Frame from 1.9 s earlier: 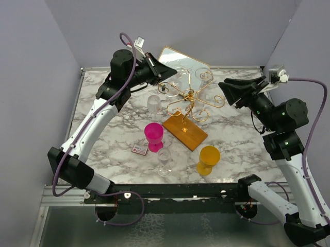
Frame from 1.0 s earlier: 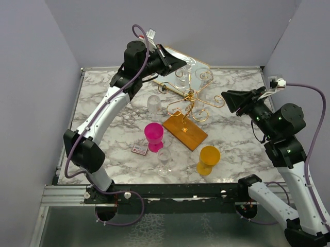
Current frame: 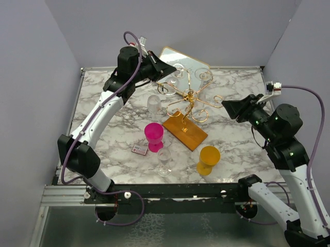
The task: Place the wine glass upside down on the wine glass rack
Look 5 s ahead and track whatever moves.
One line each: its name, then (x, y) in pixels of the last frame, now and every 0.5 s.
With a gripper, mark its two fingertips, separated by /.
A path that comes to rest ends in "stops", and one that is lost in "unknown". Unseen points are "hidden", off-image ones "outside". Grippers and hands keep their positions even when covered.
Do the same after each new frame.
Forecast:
clear wine glass: (172, 81) (177, 86) stops
clear wine glass: (154, 107) (154, 107) (154, 107) (154, 107) (154, 107) (155, 106) (150, 99) (134, 68) (145, 38) (165, 31) (169, 32)
robot's left gripper: (174, 69)/(174, 68) (170, 71)/(173, 68) (143, 72)/(155, 68) (137, 96)/(150, 94) (148, 101)/(155, 101) (150, 100)/(152, 100) (143, 96)/(143, 96) (123, 67)/(124, 66) (127, 41)/(128, 41) (143, 34)/(143, 34) (147, 35)/(148, 35)
robot's right gripper: (223, 101)/(228, 101) (225, 106)/(230, 107) (225, 107)/(229, 108) (227, 106)/(230, 107) (233, 101)/(237, 101) (240, 95)/(245, 96) (238, 94)/(243, 95) (219, 85)/(224, 86) (205, 63)/(209, 65) (185, 41)/(188, 45) (184, 27)/(185, 33)

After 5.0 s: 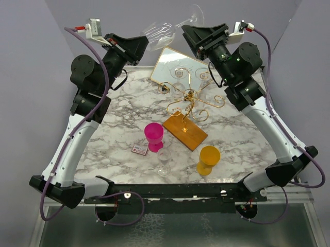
clear wine glass: (169, 32) (169, 31) (170, 35) (171, 35) (171, 34) (168, 42) (155, 53) (153, 56) (150, 60) (147, 65) (138, 79)
robot's left gripper: (147, 35)/(148, 35) (148, 36)/(149, 36) (149, 39)/(149, 39) (150, 40)/(151, 40) (142, 45)/(149, 45) (123, 43)/(134, 44) (145, 45)/(151, 41) (146, 48)/(149, 46) (148, 49)/(148, 49) (143, 49)/(143, 49) (130, 61)/(130, 61)
robot's right gripper: (184, 27)/(185, 33) (183, 25)/(182, 32) (181, 28)/(180, 33) (175, 24)/(175, 28) (177, 20)/(177, 21) (165, 32)/(166, 31) (148, 47)/(149, 45) (144, 53)/(144, 51) (142, 57)/(143, 55) (144, 69)/(148, 58) (164, 81)/(169, 70)

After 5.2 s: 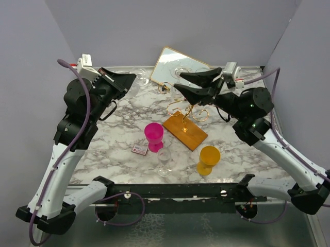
clear wine glass: (135, 84) (148, 103) (160, 103) (167, 99) (167, 94) (160, 94) (160, 98) (163, 103) (164, 101) stops
robot's left gripper: (135, 75)/(135, 75) (149, 97)/(149, 96) (158, 92)/(158, 92) (165, 86)/(165, 86) (164, 81)/(164, 81) (159, 81)/(159, 81) (159, 85)/(159, 85) (160, 92)/(164, 88) (153, 98)/(161, 92) (137, 121)/(148, 117) (140, 134)/(148, 132)
robot's right gripper: (175, 84)/(181, 74) (189, 88)/(194, 82) (191, 90)/(196, 84) (192, 91)/(197, 86) (195, 92)/(200, 87) (195, 93)/(200, 88) (196, 94)/(201, 90) (202, 96)/(206, 94) (202, 96)/(208, 95) (204, 93)/(209, 93) (207, 91)/(212, 90)

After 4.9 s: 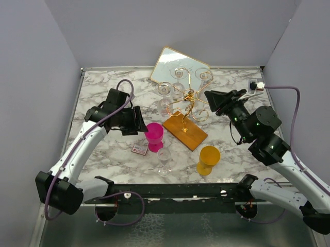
pink wine glass: (154, 137) (154, 136) (143, 115) (137, 80) (142, 45) (153, 38) (159, 40) (162, 44) (165, 47) (161, 57) (154, 68)
robot's left gripper: (139, 133)/(148, 131) (145, 133)/(146, 132) (135, 120)/(135, 120) (114, 83)/(115, 82) (121, 53)/(121, 53) (135, 49)/(135, 49) (139, 50)/(139, 50) (144, 54)/(144, 54) (133, 61)/(140, 63) (115, 52)/(124, 54) (146, 54)/(149, 50)
robot's right gripper: (207, 91)/(211, 90) (209, 92)/(214, 91) (208, 92)/(213, 91) (190, 90)/(194, 89) (168, 64)/(172, 65) (172, 44)/(175, 47) (176, 26)/(176, 30) (172, 26)/(172, 28) (174, 29)/(174, 29) (163, 46)/(164, 44) (149, 60)/(150, 58)

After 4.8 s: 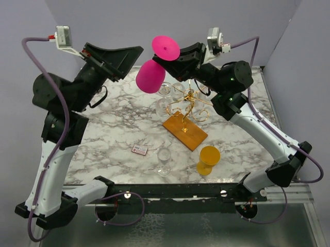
pink wine glass: (157, 66) (149, 72) (147, 73) (134, 71) (136, 95) (149, 115) (166, 124) (178, 124) (179, 117) (177, 113) (173, 112)
robot's left gripper: (136, 47)/(140, 46) (146, 57)/(147, 54) (145, 61)/(145, 61) (135, 62)/(135, 62) (125, 84)/(125, 84) (154, 117)/(155, 117) (163, 118)/(163, 118) (180, 114)/(180, 114) (182, 103)/(182, 103) (178, 105)/(178, 105) (173, 102)/(173, 101)
robot's right gripper: (155, 55)/(155, 54) (145, 64)/(146, 62) (143, 69)/(143, 67) (143, 89)/(146, 69) (169, 90)/(177, 72) (185, 79)/(196, 66) (193, 80)/(204, 68) (196, 81)/(208, 70) (204, 80)/(216, 70) stops

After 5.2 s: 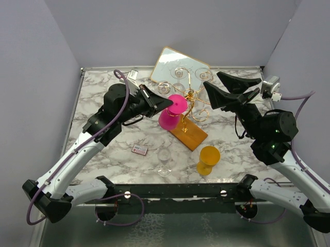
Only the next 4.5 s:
pink wine glass: (172, 112) (168, 114) (171, 120) (173, 123) (174, 123) (178, 120) (176, 121) stops
robot's left gripper: (172, 102)/(172, 102) (168, 105)/(168, 104) (171, 110)/(172, 109) (170, 113)/(175, 109) (167, 116)/(174, 111) (167, 115)/(173, 111) (155, 125)/(165, 124) (147, 145)/(157, 145) (156, 158)/(165, 159) (158, 154)/(163, 154)
robot's right gripper: (206, 81)/(218, 72) (205, 82)/(217, 73) (203, 87)/(215, 79) (204, 87)/(215, 81) (206, 90)/(216, 87) (203, 95)/(213, 96) (207, 97)/(216, 98) (213, 99)/(222, 100) (213, 97)/(223, 98) (215, 96)/(225, 96)

